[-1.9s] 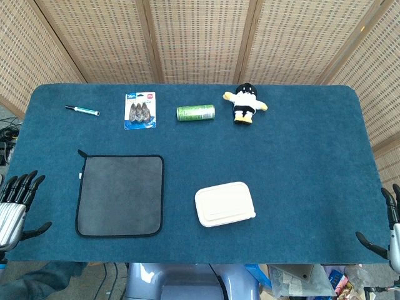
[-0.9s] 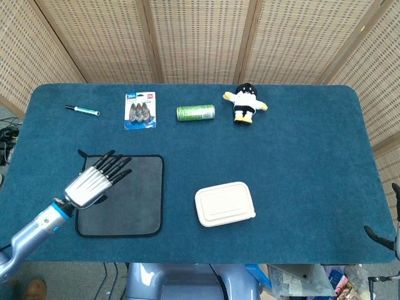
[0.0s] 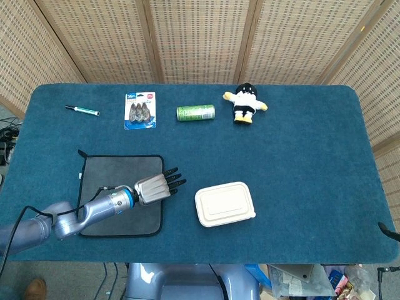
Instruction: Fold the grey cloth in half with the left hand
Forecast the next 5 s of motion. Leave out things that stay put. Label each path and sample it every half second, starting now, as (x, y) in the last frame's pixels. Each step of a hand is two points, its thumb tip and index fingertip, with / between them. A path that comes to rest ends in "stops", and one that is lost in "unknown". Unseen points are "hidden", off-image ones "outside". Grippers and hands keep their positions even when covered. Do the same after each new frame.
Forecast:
grey cloth with green underside: (121, 196) (121, 196) (121, 196) (121, 196) (120, 196) (120, 196) (119, 196) (117, 196) (112, 195) (107, 196) (103, 196)
left robot hand: (160, 194)/(177, 191) (162, 194)/(177, 189) (159, 193)/(173, 189) (158, 194)/(169, 190) (159, 194)/(169, 190) (160, 193)/(168, 190) (161, 193)/(168, 190) (151, 191)/(159, 187) (131, 192)/(140, 187) (112, 193)/(121, 188) (99, 195)/(108, 190)

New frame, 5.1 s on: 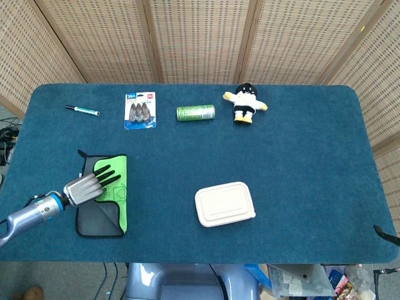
left robot hand: (97, 195)/(106, 190) (87, 192)/(96, 187) (87, 192)/(96, 186) (85, 192)/(96, 185) (84, 193)/(103, 182) (96, 202)/(118, 193) (105, 208)/(124, 202) (100, 212)/(118, 202) (99, 215)/(117, 202) (99, 215)/(115, 204) (95, 217)/(109, 207)

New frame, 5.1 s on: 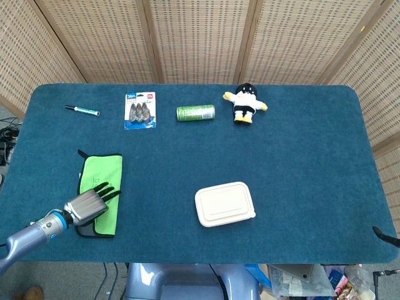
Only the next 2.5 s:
left robot hand: (94, 217)/(107, 208) (85, 229)/(98, 217) (80, 236)/(94, 225) (77, 234)/(91, 217) (72, 222)/(89, 186) (62, 211)/(57, 170)
right robot hand: (373, 227)/(399, 185) (371, 227)/(399, 186) (369, 228)/(397, 186) (368, 229)/(396, 186) stops

